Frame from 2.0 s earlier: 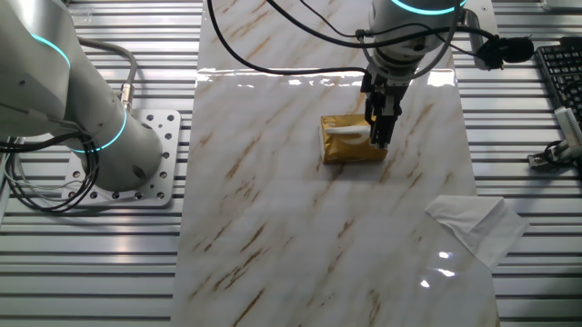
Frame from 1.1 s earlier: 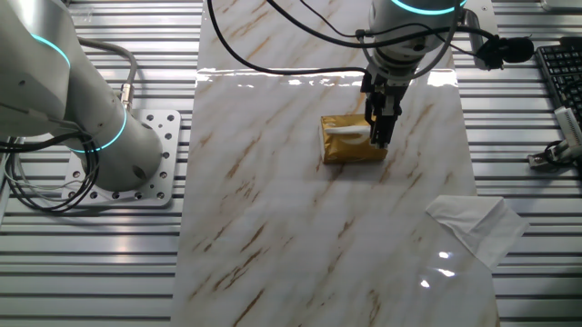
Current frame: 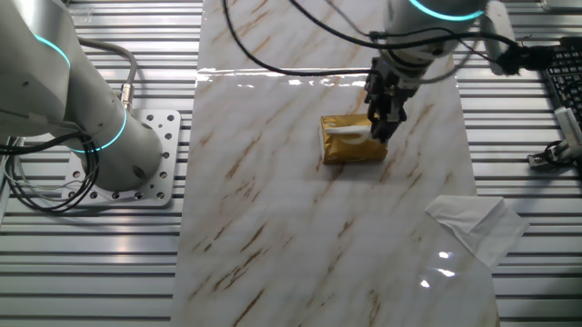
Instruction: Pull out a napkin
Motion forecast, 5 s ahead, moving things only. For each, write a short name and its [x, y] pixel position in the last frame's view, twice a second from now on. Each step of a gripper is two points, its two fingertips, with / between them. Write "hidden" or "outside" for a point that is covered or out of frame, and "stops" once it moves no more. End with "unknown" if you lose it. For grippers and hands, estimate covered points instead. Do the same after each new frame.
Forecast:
gripper: [370, 97]/[374, 140] [369, 114]/[371, 128] [371, 121]/[371, 121] [370, 121]/[370, 121] [371, 114]/[371, 114] [371, 114]/[371, 114] [371, 116]/[371, 116] [371, 121]/[371, 121] [370, 122]/[370, 122] [368, 118]/[368, 127] [365, 116]/[367, 134]

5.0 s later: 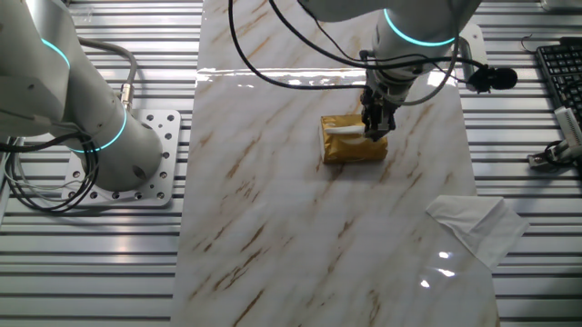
white paper napkin: [357, 131] [357, 131] [357, 131] [357, 131] [357, 130] [357, 128] [356, 124] [356, 120] [356, 117] [356, 113] [351, 111]
gripper: [367, 116]/[368, 134] [364, 119]/[365, 136] [361, 121]/[362, 138] [359, 122]/[360, 139] [359, 131]/[360, 131] [363, 127]/[363, 127] [364, 120]/[364, 120] [365, 113]/[365, 113] [363, 107]/[363, 107] [360, 98]/[360, 98] [359, 93]/[359, 93]

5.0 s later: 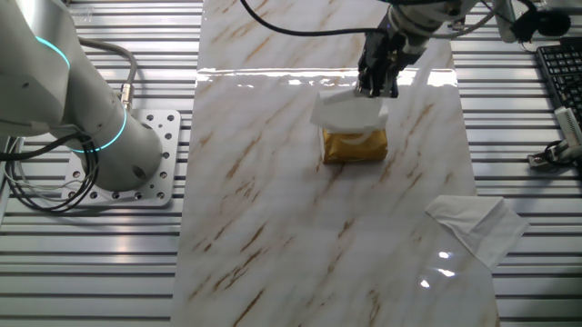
white paper napkin: [351, 111] [352, 109] [355, 107] [359, 105] [364, 102] [370, 99] [376, 97] [385, 94] [388, 97] stops
gripper: [359, 93]/[359, 93] [364, 89]/[364, 89] [368, 84]/[368, 84] [377, 80]/[377, 80] [383, 77]/[383, 77] [390, 72]/[390, 72] [395, 68]/[395, 68] [401, 65]/[401, 65] [403, 69]/[403, 69] [401, 73]/[401, 73] [399, 75]/[399, 75]

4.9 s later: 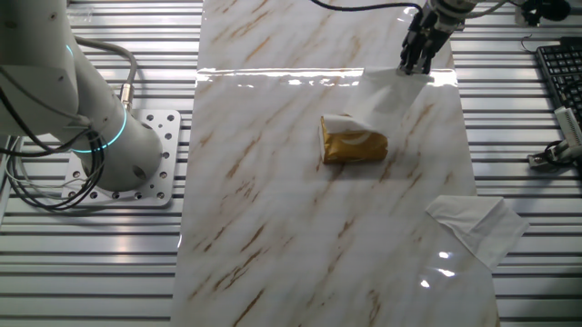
white paper napkin: [387, 100] [386, 103] [385, 104] [385, 106] [386, 107] [387, 110] [390, 113] [393, 116] [396, 120] [400, 123] [401, 126]
gripper: [399, 74]/[399, 74] [398, 78]/[398, 78] [397, 80]/[397, 80] [399, 82]/[399, 82] [399, 84]/[399, 84] [402, 87]/[402, 87] [407, 93]/[407, 93] [411, 97]/[411, 97] [412, 102]/[412, 102] [416, 104]/[416, 104] [419, 109]/[419, 109]

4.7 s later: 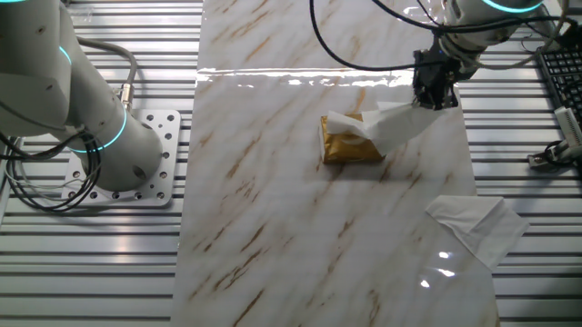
white paper napkin: [401, 124] [402, 127] [402, 129] [404, 131] [408, 137] [411, 145] [411, 146] [409, 144] [410, 146] [417, 153] [421, 158]
gripper: [416, 105]/[416, 105] [420, 110]/[420, 110] [421, 112]/[421, 112] [422, 114]/[422, 114] [424, 116]/[424, 116] [425, 115]/[425, 115] [424, 117]/[424, 117] [423, 117]/[423, 117] [423, 116]/[423, 117] [414, 111]/[432, 122] [413, 111]/[430, 122]

